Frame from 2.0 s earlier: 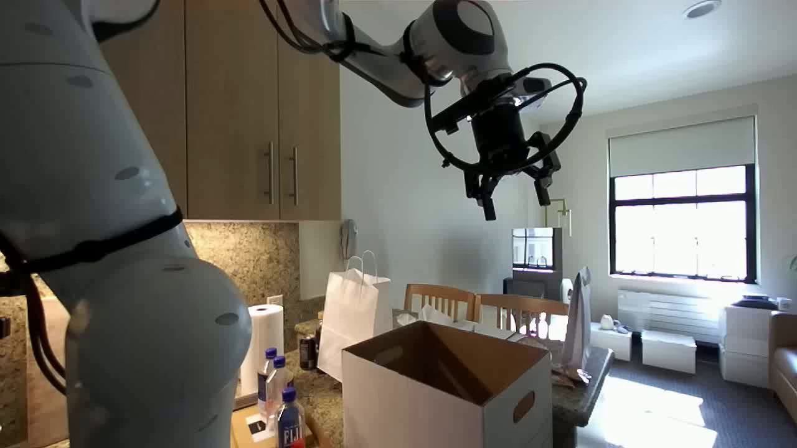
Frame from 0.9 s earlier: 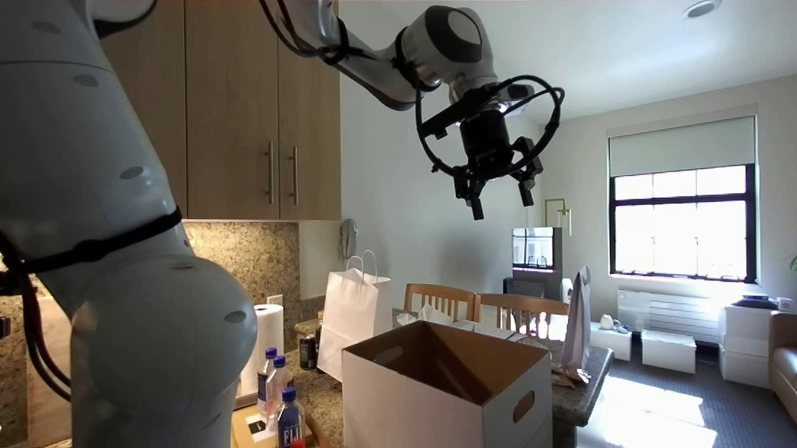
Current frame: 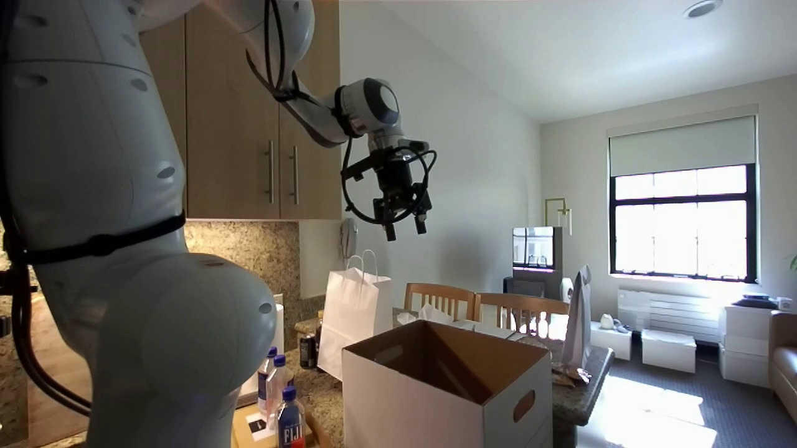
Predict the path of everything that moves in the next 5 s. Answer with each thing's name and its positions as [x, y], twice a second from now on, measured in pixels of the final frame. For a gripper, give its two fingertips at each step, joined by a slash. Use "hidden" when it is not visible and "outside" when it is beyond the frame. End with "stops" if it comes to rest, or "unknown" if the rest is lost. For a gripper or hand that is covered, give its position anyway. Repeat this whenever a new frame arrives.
gripper: [421, 234]/[394, 241] [380, 253]/[355, 256] [364, 276]/[341, 277] [349, 300]/[328, 300] [314, 325]/[294, 325] [290, 329]/[267, 329] [292, 346]/[265, 347] [293, 363]/[262, 364] [297, 352]/[268, 351] [296, 363]/[268, 364] [296, 364]/[263, 364]

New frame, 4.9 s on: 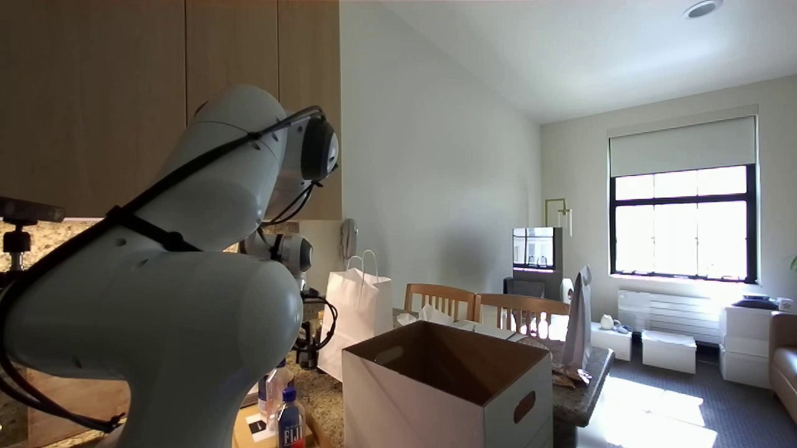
Fiji water bottle with blue cap: [278, 396] [278, 396] [282, 394] [283, 393] [305, 360] [332, 318] [358, 264] [429, 255] [516, 291] [510, 308] [487, 311]
gripper: [297, 363]/[264, 364] [294, 366]/[264, 366] [288, 369]/[275, 369] [287, 369]/[275, 369] [304, 352]/[293, 352] [325, 301]/[317, 302] [346, 237]/[340, 239] [418, 218]/[413, 219] [508, 264]/[503, 263] [503, 280]/[496, 278] [483, 281]/[476, 279]

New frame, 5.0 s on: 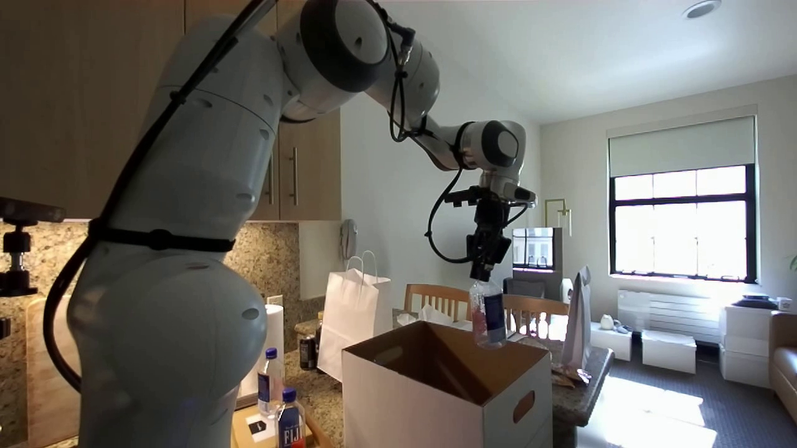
Fiji water bottle with blue cap: [487, 311] [488, 326] [492, 347] [496, 366] [509, 382] [514, 394] [518, 402] [519, 405] [519, 408] hidden hidden
gripper: [483, 281]/[476, 279] [484, 293]/[476, 291] [490, 327]/[483, 325] [494, 336]/[486, 333] [507, 351]/[500, 348] [514, 360]/[507, 356] [519, 367]/[513, 362] [522, 372]/[513, 365] [528, 369]/[513, 357] [522, 336]/[506, 327] [476, 282]/[458, 281]

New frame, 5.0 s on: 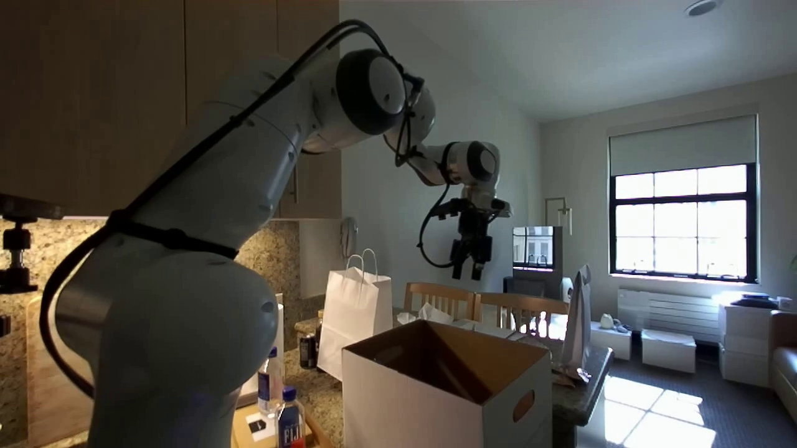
gripper: [476, 282]/[458, 281] [404, 277]/[386, 283] [371, 293]/[351, 301] [340, 310]/[320, 310] [336, 319]/[319, 315] [326, 332]/[307, 329] [323, 333]/[302, 331] [329, 342]/[306, 339] [321, 340]/[292, 339] [306, 334]/[276, 335] [293, 348]/[263, 347]

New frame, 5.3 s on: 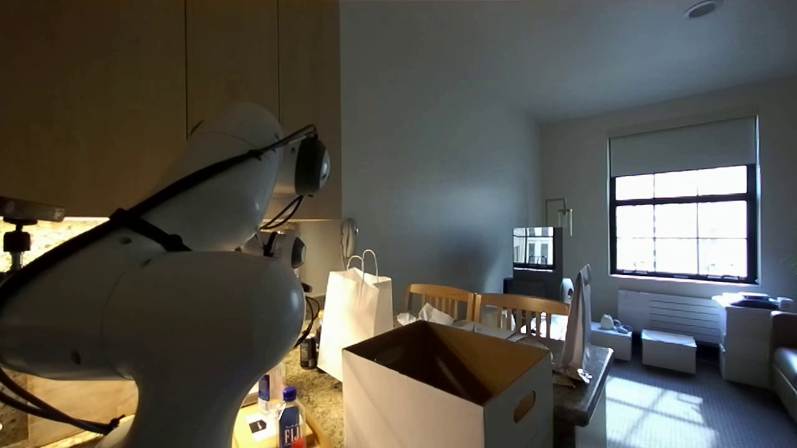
gripper: [283, 355]/[255, 352] [279, 359]/[252, 355] [275, 368]/[251, 366] [268, 367]/[256, 366] [261, 365]/[259, 365] [265, 366]/[258, 366] [278, 360]/[258, 360] [284, 350]/[259, 350] [284, 351]/[262, 351] [277, 355]/[266, 355] [275, 355]/[265, 355]

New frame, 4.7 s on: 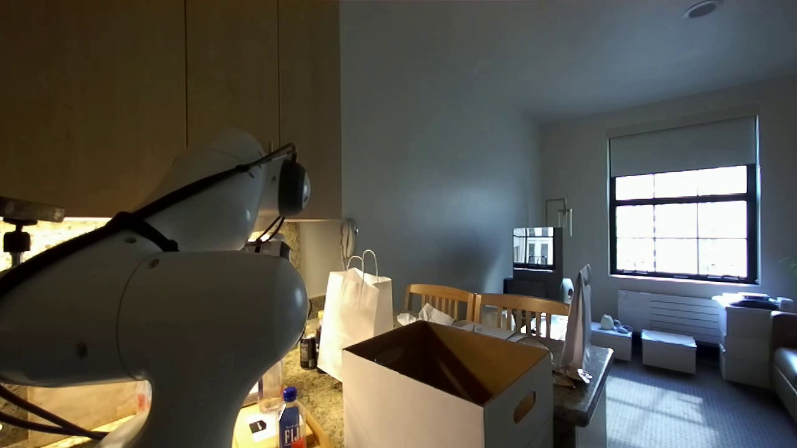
Fiji water bottle with blue cap: [269, 380] [270, 379] [284, 365] [312, 329] [335, 293] [364, 300] [377, 312] [390, 325] [388, 330] [385, 336] [380, 338]
gripper: [276, 355]/[265, 355] [275, 354]/[265, 354] [289, 337]/[279, 337] [321, 299]/[309, 299] [342, 261]/[330, 260] [377, 272]/[368, 269] [397, 287]/[391, 282] [399, 298]/[395, 294] [396, 301]/[392, 296] [396, 310]/[392, 306] [391, 311]/[386, 307]

